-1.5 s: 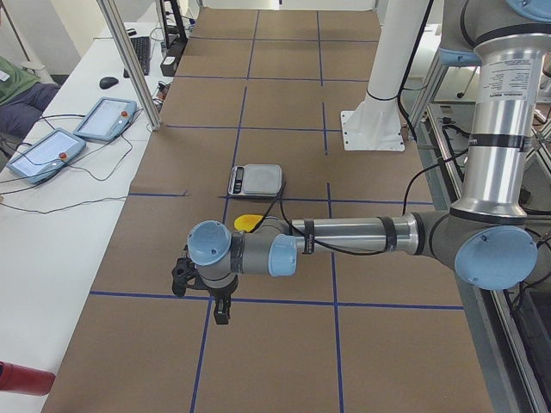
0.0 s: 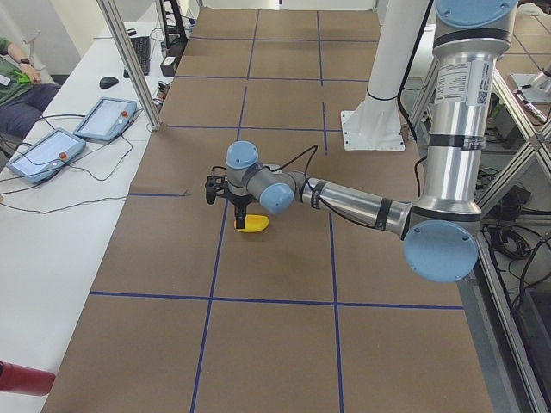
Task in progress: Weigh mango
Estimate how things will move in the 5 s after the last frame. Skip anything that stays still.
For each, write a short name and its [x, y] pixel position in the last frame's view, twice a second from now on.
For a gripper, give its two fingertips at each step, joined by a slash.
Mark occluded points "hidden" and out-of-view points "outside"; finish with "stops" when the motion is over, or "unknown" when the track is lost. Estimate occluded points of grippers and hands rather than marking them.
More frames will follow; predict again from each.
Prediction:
yellow mango: [251, 223] [251, 223] [251, 223] [251, 222] [252, 216] [252, 207] [252, 191] [251, 175] [252, 168] [254, 172] [257, 176]
robot gripper: [240, 229]/[241, 220] [245, 231]/[246, 220] [250, 233]/[251, 220] [254, 232]/[255, 218] [254, 226]/[255, 212] [256, 218]/[256, 204] [255, 202]/[256, 189] [254, 185]/[255, 172] [254, 175]/[255, 163] stops

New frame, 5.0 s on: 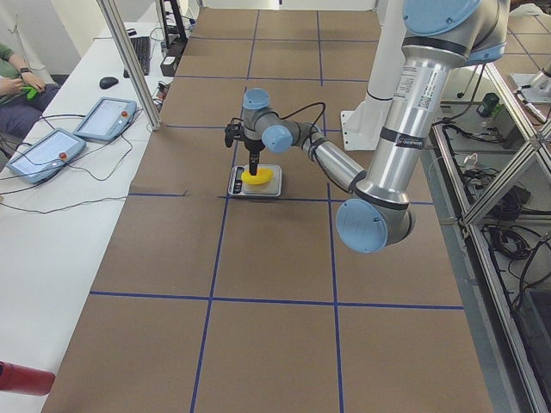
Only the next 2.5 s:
robot gripper: [253, 175]/[254, 163] [223, 186]/[226, 175] [214, 245]/[219, 238] [209, 289]/[215, 284] [212, 294]/[218, 289] [214, 299]/[220, 293]

